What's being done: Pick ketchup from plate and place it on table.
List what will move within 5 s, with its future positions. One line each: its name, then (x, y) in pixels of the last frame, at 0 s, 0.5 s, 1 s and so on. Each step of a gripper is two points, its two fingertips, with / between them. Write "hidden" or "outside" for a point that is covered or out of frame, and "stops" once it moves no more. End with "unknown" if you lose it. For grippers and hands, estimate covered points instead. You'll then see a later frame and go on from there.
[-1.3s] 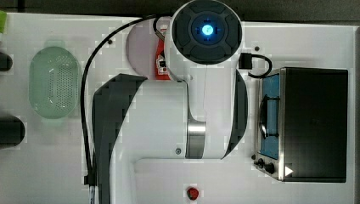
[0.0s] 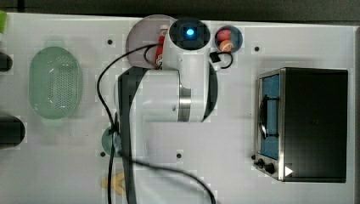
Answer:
red ketchup bottle: (164, 54) hidden hidden hidden (161, 50) (160, 48) (159, 47) (160, 34) (178, 30) (187, 63) (188, 91)
gripper: (191, 99)/(164, 88) (183, 91)/(157, 87) (181, 69)/(156, 66) (183, 67)/(159, 65) (179, 66)/(157, 65) (177, 67)/(161, 66) (178, 64)/(162, 63) (184, 59)/(164, 56) (202, 62)/(179, 57) (207, 95)/(187, 87) (200, 124)/(182, 116)

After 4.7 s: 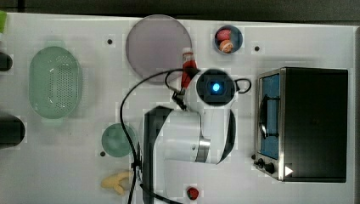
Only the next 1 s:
red ketchup bottle: (190, 81) (186, 98) (187, 105)
gripper: (203, 110)/(185, 102) (198, 122)/(181, 115) (201, 124)/(180, 115)

